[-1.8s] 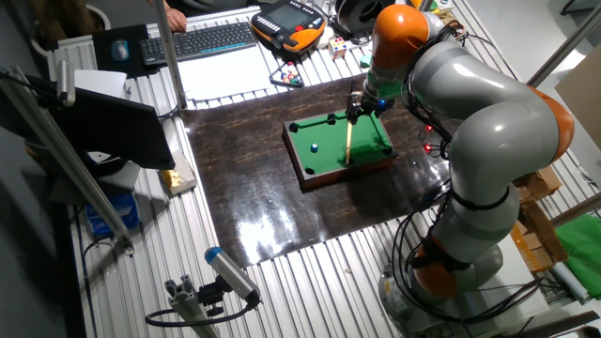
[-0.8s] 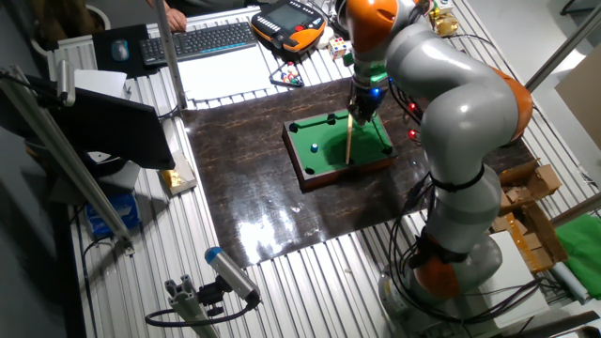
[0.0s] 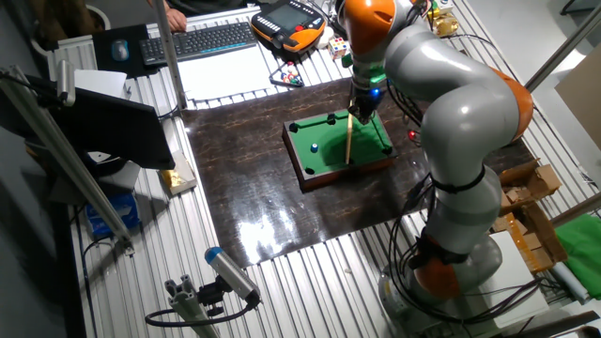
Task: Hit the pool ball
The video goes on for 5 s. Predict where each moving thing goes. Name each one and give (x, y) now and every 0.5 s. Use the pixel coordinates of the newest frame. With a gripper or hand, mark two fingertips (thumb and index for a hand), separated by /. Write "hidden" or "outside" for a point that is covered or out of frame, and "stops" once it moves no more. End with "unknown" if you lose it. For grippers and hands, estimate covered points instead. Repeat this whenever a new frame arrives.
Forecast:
gripper: (363, 122)/(363, 122) (363, 121)/(363, 121) (362, 122)/(362, 122) (362, 122)/(362, 122) (362, 122)/(362, 122) (356, 114)/(356, 114) (356, 102)/(356, 102) (352, 99)/(352, 99) (346, 101)/(354, 101) (341, 103)/(356, 103) (341, 104)/(356, 104)

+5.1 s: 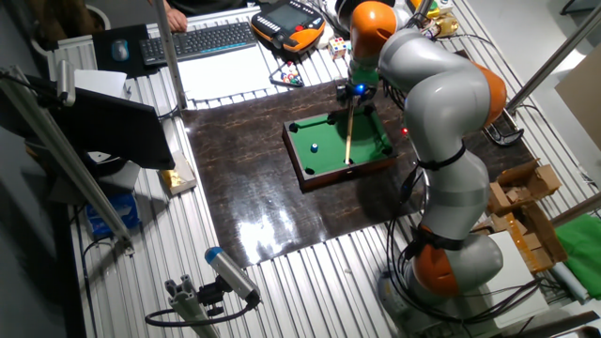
wooden pool cue: (350, 123) (350, 123) (350, 123) (351, 124) (354, 120) (354, 115) (355, 108) (352, 107) (349, 105) (347, 110) (345, 112)
gripper: (342, 104)/(356, 104) (342, 106)/(355, 106) (344, 108)/(354, 107) (346, 108)/(351, 108) (348, 103)/(353, 103) (352, 96)/(357, 97) (354, 93)/(359, 94) stops

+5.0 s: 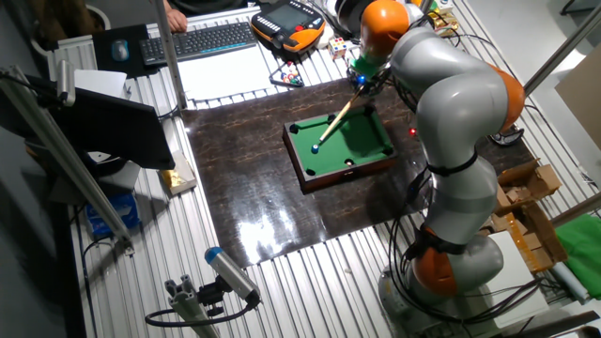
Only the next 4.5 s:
wooden pool cue: (345, 112) (341, 117) (338, 121) (336, 129) (334, 136) stops
human hand: (185, 22)/(183, 30) (185, 22)/(183, 30) (185, 22)/(183, 30) (185, 22)/(183, 30) (185, 22)/(183, 30) (185, 22)/(183, 30) (185, 22)/(183, 30) (186, 22)/(183, 30) (188, 19)/(185, 28) (219, 18)/(223, 27)
gripper: (355, 91)/(359, 94) (349, 99)/(353, 102) (346, 103)/(350, 105) (342, 110)/(346, 112) (339, 117)/(343, 119) (337, 118)/(343, 121) (339, 113)/(345, 116) (347, 113)/(347, 113) (348, 120)/(348, 120) (349, 120)/(349, 120)

